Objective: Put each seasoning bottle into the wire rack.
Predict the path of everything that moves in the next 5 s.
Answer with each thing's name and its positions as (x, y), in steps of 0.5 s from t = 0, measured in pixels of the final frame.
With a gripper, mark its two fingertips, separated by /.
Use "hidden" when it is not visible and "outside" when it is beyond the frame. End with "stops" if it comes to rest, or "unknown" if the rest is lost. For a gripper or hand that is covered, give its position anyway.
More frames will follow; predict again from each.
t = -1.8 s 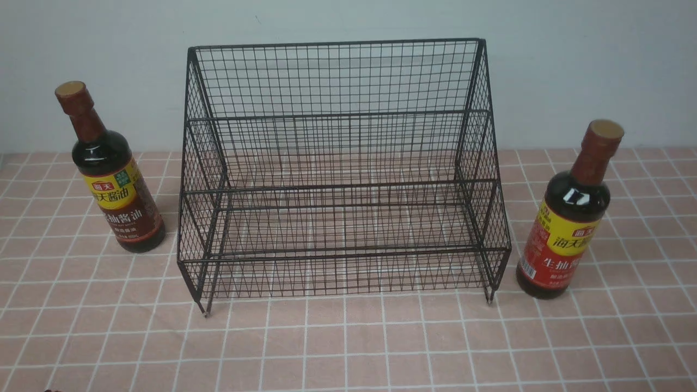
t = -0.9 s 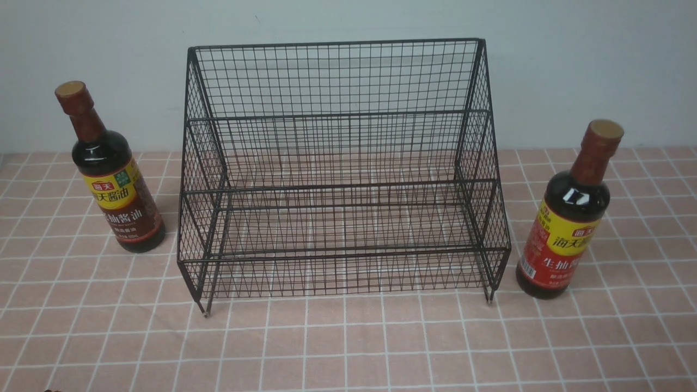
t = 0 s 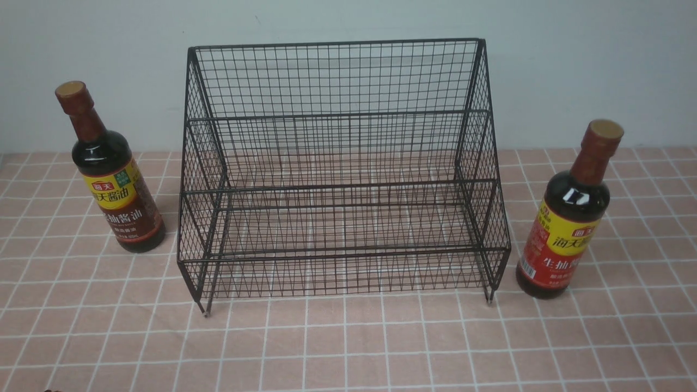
soy sauce bottle with red label: (567, 217) (567, 217) (567, 217) (567, 217) (579, 185) (608, 104) (564, 74) (470, 78) (461, 89) (442, 130) (424, 145)
robot's right gripper: outside outside outside (603, 86)/(653, 84) (556, 145)/(599, 138) (619, 58)/(649, 51) outside outside outside (414, 39)/(434, 32) (405, 54)/(435, 42)

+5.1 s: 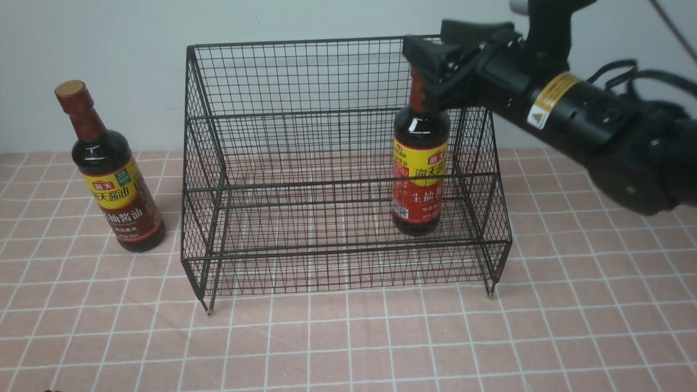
robot's right gripper: (410, 42)/(442, 29) outside outside outside outside outside outside outside stops

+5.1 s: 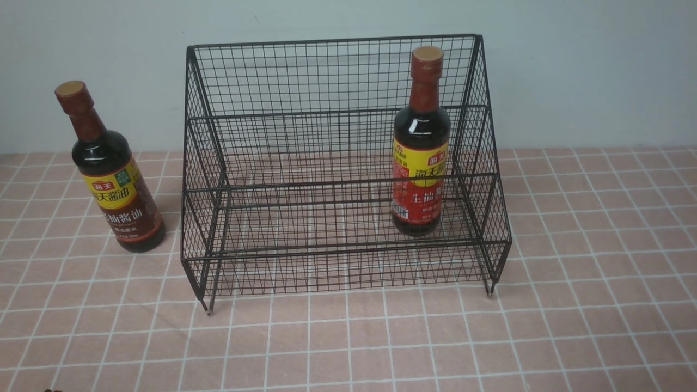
soy sauce bottle with brown label: (111, 174) (111, 174) (111, 174) (111, 174) (111, 174) (111, 174) (112, 172) (112, 170) (69, 65) (124, 5) (195, 21)
robot's left gripper: outside outside outside (40, 86)/(85, 77) outside/(26, 23) (30, 76)/(83, 65) (56, 112)/(105, 103) (78, 108)/(102, 104) outside outside outside

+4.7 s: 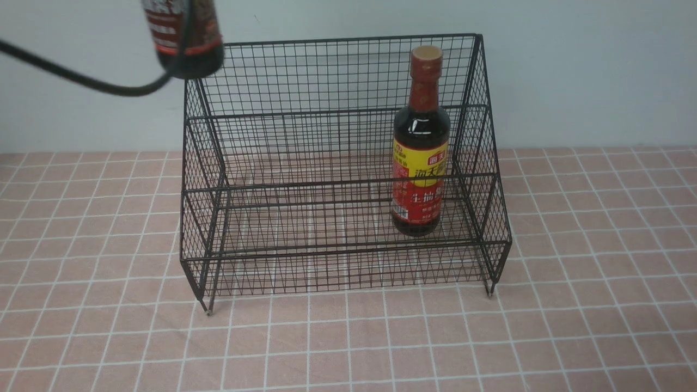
soy sauce bottle with brown label: (174, 0) (209, 36) (244, 72) (274, 105) (278, 119) stops
robot's left gripper: outside outside outside (282, 44)/(302, 49) (277, 39)/(306, 46) outside outside (29, 145)/(29, 145) (49, 262)/(49, 262) (20, 306)/(20, 306) outside

